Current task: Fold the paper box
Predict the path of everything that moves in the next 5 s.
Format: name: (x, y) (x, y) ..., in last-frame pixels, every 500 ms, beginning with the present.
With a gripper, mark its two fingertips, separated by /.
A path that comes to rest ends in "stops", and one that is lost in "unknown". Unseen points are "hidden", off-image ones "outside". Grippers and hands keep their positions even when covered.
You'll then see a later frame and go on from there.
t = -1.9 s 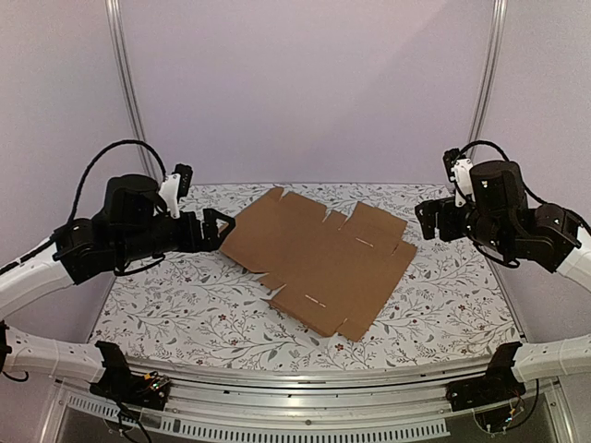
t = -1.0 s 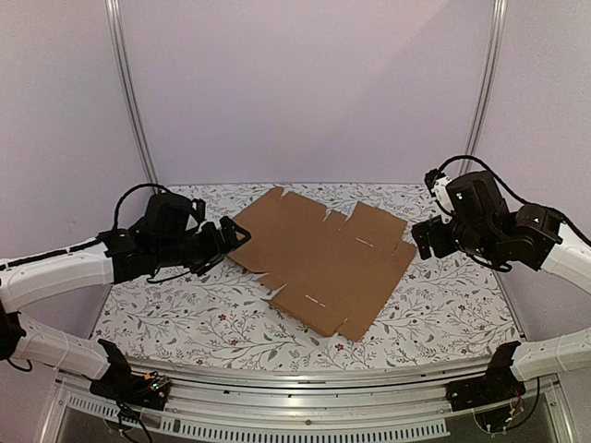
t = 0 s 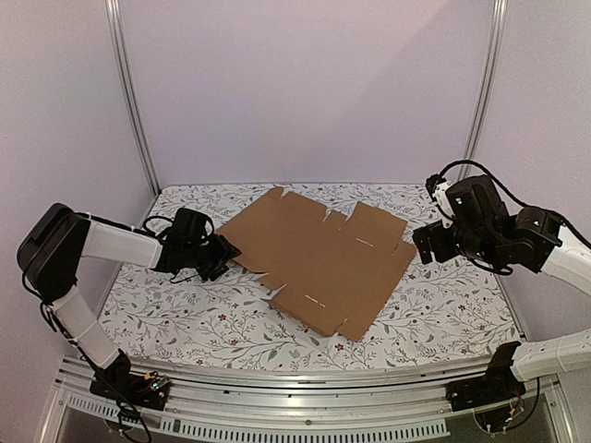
brown cardboard box: (317, 260) (317, 260) (318, 260) (318, 262) (309, 261) (295, 261) (270, 264) (256, 258) (252, 263) stops
robot's left gripper: (227, 266)/(239, 251) (233, 259)/(241, 248) (237, 259)/(241, 252) (241, 250)/(241, 249) (234, 233)/(234, 233) (222, 222)/(222, 222) (193, 244)/(193, 244) (177, 248)/(177, 248) (175, 262)/(175, 262) stops
robot's right gripper: (414, 238)/(452, 222) (414, 239)/(452, 222) (414, 240)/(452, 223) (413, 241)/(451, 224) (407, 226)/(444, 209) (380, 202)/(417, 185) (356, 252)/(391, 240) (346, 295)/(377, 299) (326, 294)/(350, 308) (322, 295)/(340, 312) (326, 305)/(343, 321)

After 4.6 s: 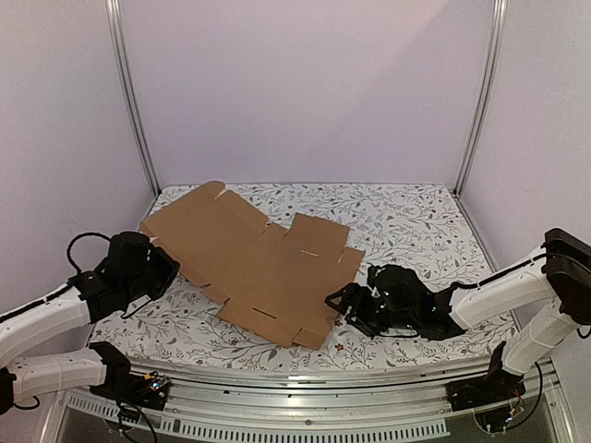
brown cardboard box: (255, 265) (255, 266) (255, 267) (253, 267) (259, 264) (274, 257) (289, 245) (297, 255) (305, 278) (304, 297) (302, 317)
robot's left gripper: (177, 264)/(177, 264) (179, 265)/(179, 265) (178, 267)/(178, 267) (178, 269)/(178, 269) (174, 274)/(177, 269) (160, 277)/(172, 261) (151, 265)/(168, 248) (153, 266)/(171, 252) (157, 268)/(177, 255) stops
robot's right gripper: (327, 300)/(345, 316) (324, 306)/(340, 322) (326, 309)/(331, 318) (325, 309)/(325, 309) (327, 304)/(327, 304) (332, 270)/(332, 270) (358, 241)/(358, 241) (375, 228)/(375, 228) (369, 216)/(369, 216) (351, 220)/(351, 220) (338, 231)/(338, 231)

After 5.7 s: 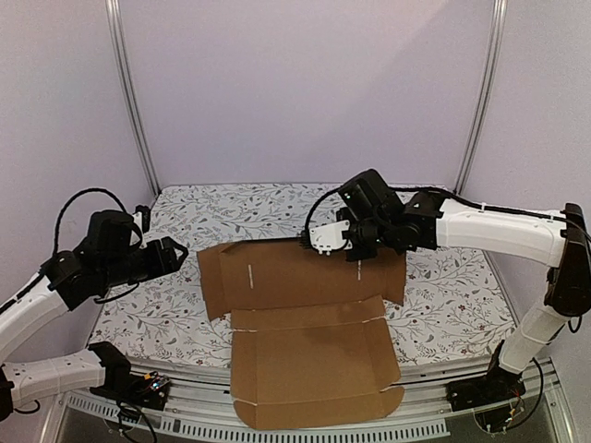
brown cardboard box: (307, 326) (302, 321) (296, 314) (292, 310) (289, 310) (289, 313) (291, 313) (292, 317) (293, 322) stops
robot's left gripper: (165, 260)/(187, 252) (194, 230)/(195, 229) (213, 221)/(213, 221) (223, 230)/(223, 230) (243, 242)/(244, 242) (233, 238)/(233, 238) (204, 264)/(205, 264) (209, 281)/(209, 281) (214, 291)/(214, 291) (222, 301)/(222, 301) (214, 300)/(214, 300)

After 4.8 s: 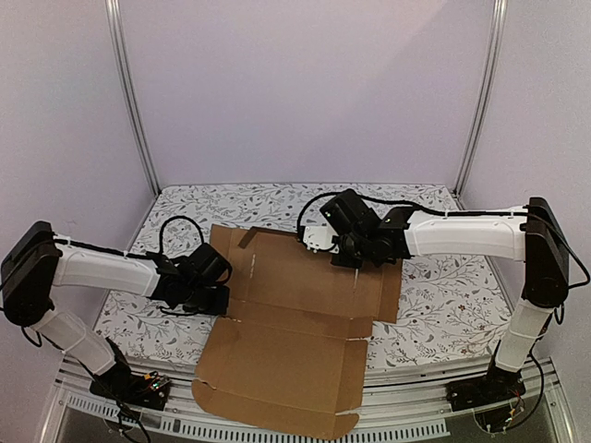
robot's left gripper: (220, 304)/(220, 304) (214, 300)/(214, 300) (218, 308)/(218, 308) (223, 304)/(223, 304) (237, 297)/(237, 297) (250, 311)/(250, 311) (248, 307)/(249, 307) (219, 271)/(219, 271) (180, 267)/(180, 267) (198, 281)/(198, 281) (214, 282)/(215, 282)
robot's right gripper: (339, 240)/(339, 240) (339, 240)/(339, 240) (339, 241)/(339, 241) (340, 241)/(340, 241) (337, 242)/(337, 242) (337, 244)/(337, 244) (340, 245)/(340, 245) (339, 236)/(339, 236) (332, 246)/(332, 246) (330, 250)/(330, 250) (327, 254)/(327, 254)

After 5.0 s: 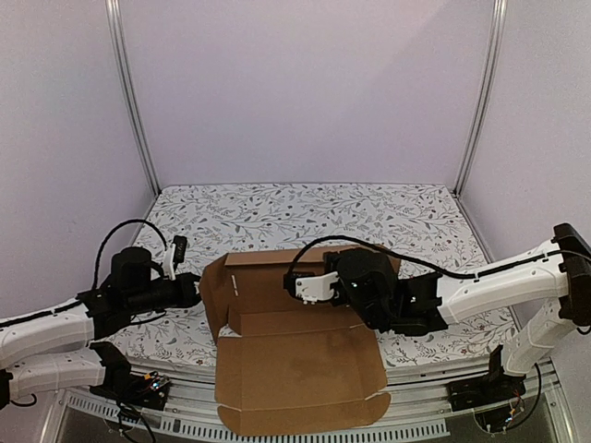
brown cardboard box: (301, 335) (301, 337) (301, 341) (300, 344) (300, 346) (300, 348) (299, 348) stops
robot's left gripper: (215, 283)/(215, 283) (221, 283)/(221, 282) (214, 287)/(220, 285) (218, 292)/(225, 291) (224, 296)/(231, 295) (227, 300)/(236, 299) (221, 302)/(230, 302) (219, 310)/(230, 311) (218, 305)/(233, 308) (214, 298)/(232, 304) (215, 300)/(235, 309)
robot's right gripper: (326, 254)/(326, 254) (327, 259)/(327, 259) (330, 262)/(330, 262) (333, 261)/(333, 261) (336, 262)/(336, 262) (334, 265)/(334, 265) (332, 267)/(332, 267) (324, 265)/(324, 265) (325, 265)/(325, 265) (323, 267)/(323, 267) (322, 278)/(322, 278)

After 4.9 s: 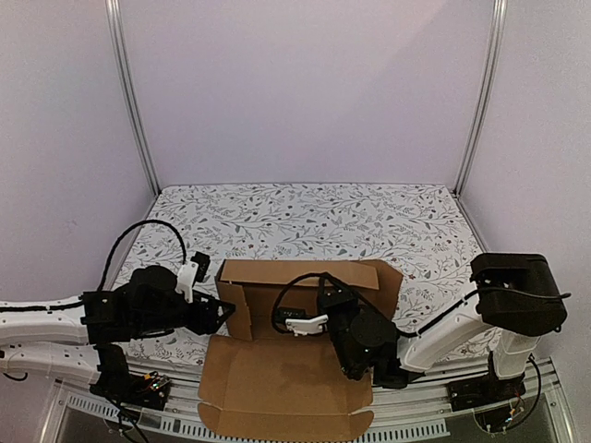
brown cardboard box: (297, 343) (297, 346) (297, 344) (297, 345) (297, 345) (300, 347) (308, 347) (315, 348) stops
robot's left gripper: (215, 300)/(234, 308) (217, 304)/(239, 315) (216, 296)/(240, 304) (230, 293)/(241, 297) (234, 290)/(235, 290) (247, 282)/(248, 283) (268, 272)/(270, 273) (291, 273)/(292, 273) (297, 272)/(298, 273) (295, 273)/(300, 277) (290, 273)/(298, 279)
robot's right gripper: (322, 276)/(322, 276) (322, 280)/(322, 280) (325, 284)/(325, 284) (325, 285)/(325, 285) (320, 295)/(321, 288) (309, 324)/(317, 282) (317, 280)/(339, 240) (307, 252)/(328, 233) (303, 258)/(319, 247) (304, 262)/(316, 254) (302, 263)/(313, 256)

